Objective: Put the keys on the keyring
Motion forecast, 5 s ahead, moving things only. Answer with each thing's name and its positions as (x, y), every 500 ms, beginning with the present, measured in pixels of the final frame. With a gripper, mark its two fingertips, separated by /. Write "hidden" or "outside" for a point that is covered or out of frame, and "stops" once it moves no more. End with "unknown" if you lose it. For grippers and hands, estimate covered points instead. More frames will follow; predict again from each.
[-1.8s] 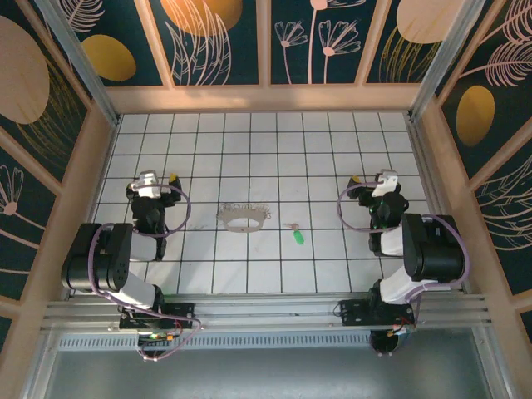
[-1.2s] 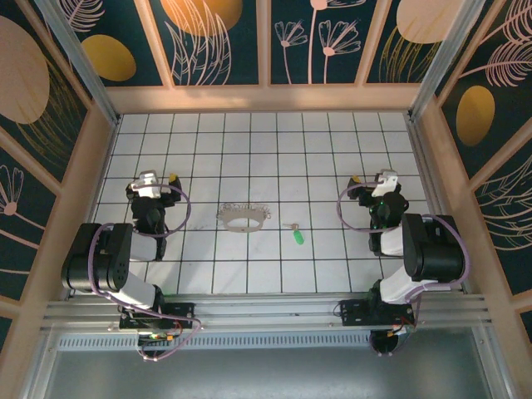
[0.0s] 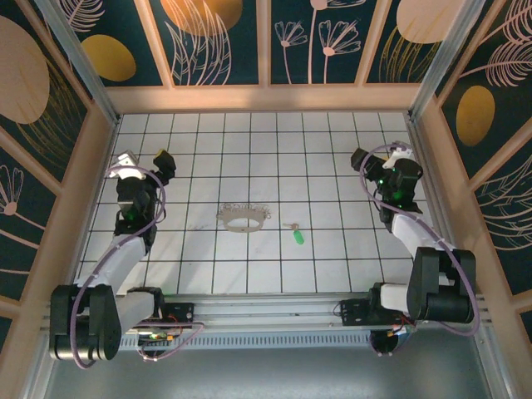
robot's left gripper: (136, 165)/(161, 152) (165, 174)/(187, 163) (182, 179)/(202, 169) (189, 179)/(209, 169) (189, 178)/(209, 168) stops
robot's right gripper: (359, 150)/(382, 159) (297, 183)/(313, 181) (272, 211)/(279, 208) (268, 215)/(273, 212) (267, 215)/(272, 213) (268, 213)/(269, 212) (267, 213)/(269, 212) (258, 219)/(262, 216) (260, 218)/(265, 215) (262, 218)/(268, 214) (263, 217)/(269, 213)

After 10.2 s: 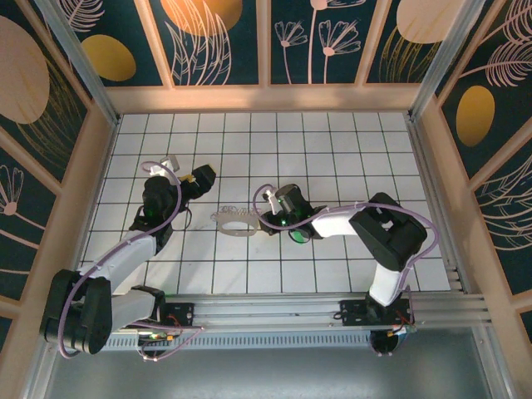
metal plate with keyrings: (239, 221) (237, 221) (248, 210) (253, 205) (254, 206) (255, 207) (255, 207) (255, 208) (255, 209) (254, 214) (257, 215)
robot's left gripper: (192, 176)/(211, 167) (192, 177)/(211, 168) (198, 175)/(215, 169) (221, 167)/(226, 167) (250, 174)/(252, 175) (257, 179)/(259, 181) (262, 181)/(265, 184) (262, 183)/(266, 187) (266, 184)/(268, 187) stops
robot's right gripper: (261, 222)/(263, 221) (262, 219)/(262, 219) (263, 198)/(263, 198) (266, 189)/(266, 189) stops

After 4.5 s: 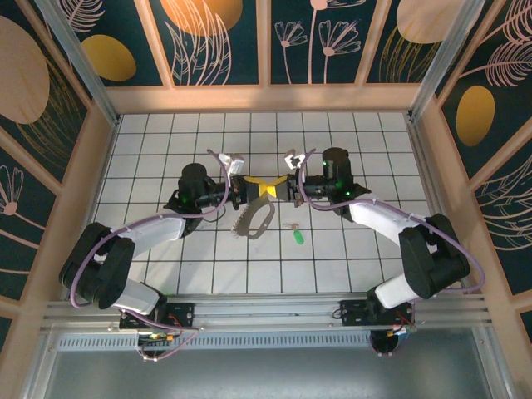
metal plate with keyrings: (254, 214) (257, 215) (259, 216) (259, 195) (264, 195) (265, 203) (264, 211) (264, 211) (272, 206) (276, 199) (267, 195)
robot's left gripper: (266, 186)/(267, 186) (267, 186)/(267, 187) (267, 187)/(267, 187) (268, 187)/(268, 187) (266, 187)/(266, 187) (268, 186)/(268, 186) (269, 187)/(269, 187) (269, 188)/(269, 188) (261, 174)/(268, 181) (255, 169)/(265, 177) (251, 165)/(258, 172)
robot's right gripper: (268, 189)/(268, 189) (268, 189)/(268, 189) (269, 189)/(269, 189) (270, 189)/(274, 184) (281, 187)/(285, 180) (277, 191)/(279, 186) (272, 194)/(274, 189) (272, 191)/(272, 191) (273, 187)/(273, 187) (277, 178)/(277, 177) (276, 172)/(276, 172)

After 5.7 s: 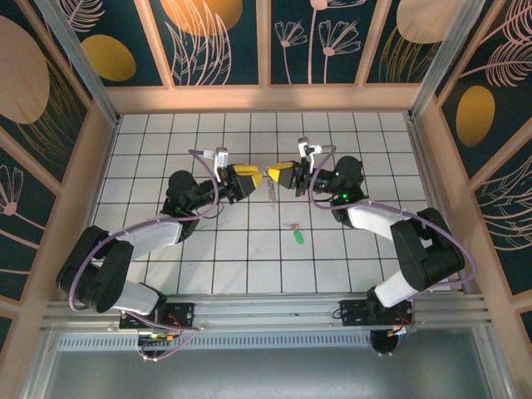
metal plate with keyrings: (271, 189) (269, 191) (267, 192) (263, 196) (272, 195) (272, 198) (272, 200) (270, 201) (274, 200) (277, 195) (273, 192)
robot's left gripper: (257, 170)/(261, 176) (259, 172)/(262, 177) (261, 173)/(262, 176) (262, 175)/(262, 175) (267, 178)/(267, 178) (268, 180)/(268, 180) (269, 183)/(269, 183) (269, 184)/(269, 184) (266, 178)/(269, 183) (253, 164)/(261, 173) (257, 164)/(262, 172)
robot's right gripper: (270, 171)/(270, 171) (267, 171)/(267, 171) (265, 172)/(265, 172) (265, 174)/(265, 172) (278, 173)/(281, 166) (276, 183)/(278, 177) (273, 183)/(274, 179) (271, 184)/(271, 183) (274, 182)/(274, 182) (279, 173)/(279, 173) (279, 168)/(279, 168)

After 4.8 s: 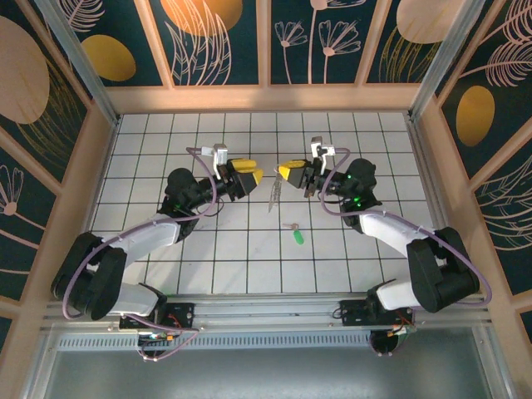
robot's left gripper: (256, 164)/(262, 172) (259, 165)/(263, 172) (264, 170)/(267, 176) (265, 169)/(268, 173) (269, 171)/(269, 171) (270, 176)/(270, 176) (275, 176)/(275, 176) (276, 180)/(276, 180) (277, 182)/(277, 182) (274, 178)/(275, 182) (259, 165)/(265, 175)
robot's right gripper: (281, 168)/(281, 168) (276, 169)/(276, 169) (272, 169)/(272, 169) (271, 170)/(271, 170) (271, 170)/(271, 170) (286, 166)/(289, 159) (292, 170)/(296, 163) (288, 180)/(291, 172) (280, 184)/(282, 178) (279, 180)/(279, 180) (282, 177)/(282, 177)

